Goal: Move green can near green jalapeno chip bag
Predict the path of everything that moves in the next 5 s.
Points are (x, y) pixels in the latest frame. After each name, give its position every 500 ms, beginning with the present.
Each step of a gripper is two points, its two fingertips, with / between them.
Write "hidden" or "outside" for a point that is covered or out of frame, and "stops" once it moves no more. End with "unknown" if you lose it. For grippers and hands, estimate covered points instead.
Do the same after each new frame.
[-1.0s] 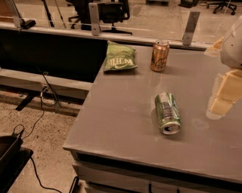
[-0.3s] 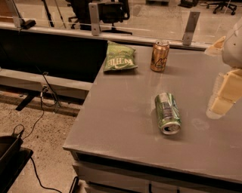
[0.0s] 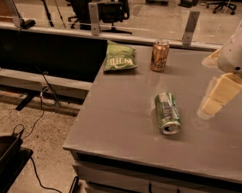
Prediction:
green soda can: (168, 113) (168, 113) (168, 113) (168, 113) (168, 113) (165, 114) (158, 119) (155, 118) (154, 117) (160, 105) (163, 94)
robot gripper: (202, 116)/(203, 63) (182, 115)/(191, 75) (179, 114)/(190, 77) (170, 122)/(187, 85) (159, 131)/(179, 99) (153, 134)/(172, 109) (152, 133)/(167, 116) (151, 134)/(164, 118) (152, 135)/(163, 119) (158, 123)/(170, 107) (161, 111)/(172, 96)

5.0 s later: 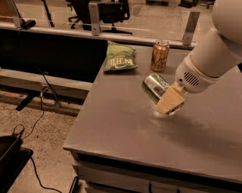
green soda can: (163, 94) (152, 87) (145, 81) (141, 74) (136, 72) (132, 72) (130, 75) (129, 78) stops
robot gripper: (161, 111)/(172, 96) (150, 104)/(161, 89) (143, 96)/(154, 82) (138, 88)/(149, 75) (133, 84)/(145, 72) (128, 84)/(141, 71) (123, 87)/(142, 71) (117, 89)/(142, 70) (116, 90)/(143, 70) (130, 84)/(150, 66) (148, 78)/(163, 59)

